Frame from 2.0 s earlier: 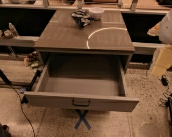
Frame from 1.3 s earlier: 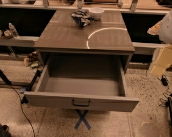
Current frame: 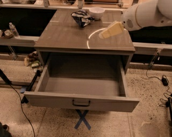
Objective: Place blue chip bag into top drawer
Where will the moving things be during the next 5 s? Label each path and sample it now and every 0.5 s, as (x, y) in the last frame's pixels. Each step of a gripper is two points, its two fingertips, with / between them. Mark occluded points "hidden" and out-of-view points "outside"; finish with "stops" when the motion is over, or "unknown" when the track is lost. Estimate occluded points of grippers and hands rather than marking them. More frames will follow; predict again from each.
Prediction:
blue chip bag: (82, 18) (82, 18) (82, 18) (82, 18) (82, 18) (82, 18) (82, 18) (82, 18) (83, 16) (87, 18) (92, 22)
robot gripper with yellow fingers: (100, 36)/(123, 12) (97, 35)/(120, 15) (93, 33)/(114, 15) (88, 31)/(106, 15) (83, 28)/(99, 15) (78, 25)/(93, 14) (77, 24)/(89, 14) (78, 20)/(86, 15) (81, 17)/(84, 14) (86, 17)/(88, 16) (91, 21)/(93, 20)

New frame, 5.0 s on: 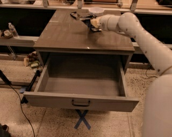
blue chip bag: (92, 22) (94, 27) (95, 31) (95, 36) (92, 43) (88, 54) (87, 71) (85, 75) (85, 76) (87, 73) (89, 76)
robot gripper with yellow fingers: (91, 21)/(93, 20) (94, 26)/(96, 24) (96, 31)/(98, 28) (97, 35)/(99, 33) (94, 43)/(96, 41) (90, 55)/(92, 52) (87, 70)/(89, 68) (85, 75)/(87, 72) (84, 75)/(87, 73) (82, 69)/(85, 66) (76, 64)/(82, 61)

